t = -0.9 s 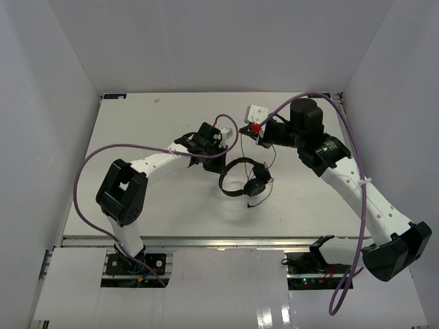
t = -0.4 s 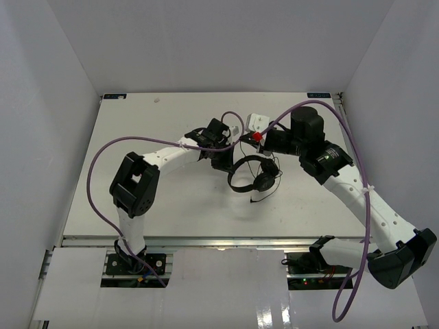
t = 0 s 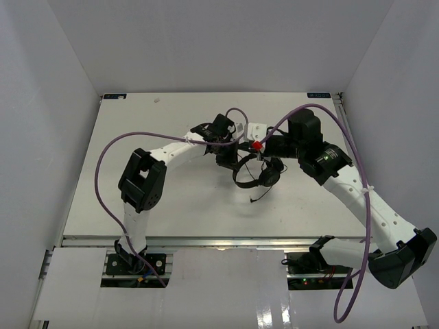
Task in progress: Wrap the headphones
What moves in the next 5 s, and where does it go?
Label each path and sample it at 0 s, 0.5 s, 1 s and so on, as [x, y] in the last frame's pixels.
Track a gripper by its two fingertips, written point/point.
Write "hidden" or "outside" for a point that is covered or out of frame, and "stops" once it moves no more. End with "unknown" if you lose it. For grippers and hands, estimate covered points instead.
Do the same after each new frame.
black wired headphones: [259, 171] [252, 185] [242, 187] [241, 172] [241, 154] [247, 136] [236, 106] [205, 93] [191, 118] [209, 175] [217, 178]
robot's left gripper: [239, 170]/[239, 170] [231, 185]/[231, 185] [222, 182]/[222, 182] [217, 174]/[217, 174] [217, 147]/[217, 147] [220, 135]/[220, 135] [215, 114]/[215, 114] [178, 104]/[178, 104] [165, 127]/[165, 127] [186, 172]/[186, 172] [195, 177]/[195, 177]
robot's right gripper: [237, 146]/[237, 146] [256, 117]/[257, 117] [262, 136]/[262, 135] [259, 155]/[259, 155] [249, 164]/[249, 164] [243, 163]/[243, 160] [234, 172]/[234, 169] [226, 185]/[226, 185] [228, 173]/[228, 173] [234, 154]/[234, 153] [238, 161]/[238, 160]

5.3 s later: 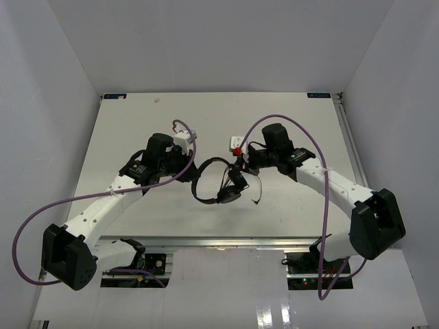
black wired headphones: [221, 180] [223, 159] [223, 133] [204, 122] [187, 120] [205, 169] [216, 184] [217, 183] [212, 177] [207, 169] [205, 169]
robot's left gripper: [201, 175]/[201, 175] [209, 158]/[209, 158] [199, 130]/[199, 130] [184, 118]/[184, 118] [166, 132]/[166, 132] [190, 172]/[190, 172] [198, 176]/[198, 176] [200, 180]/[200, 180] [193, 178]/[193, 178] [183, 168]/[185, 168] [175, 162]/[193, 159]
robot's right gripper: [232, 168]/[232, 167] [222, 176]/[222, 172] [225, 188]/[224, 185] [226, 187]/[226, 186] [219, 175]/[219, 175] [227, 160]/[227, 159] [238, 158]/[237, 157] [232, 173]/[233, 165] [251, 170]/[254, 157] [262, 192]/[271, 170] [273, 187]/[289, 170]

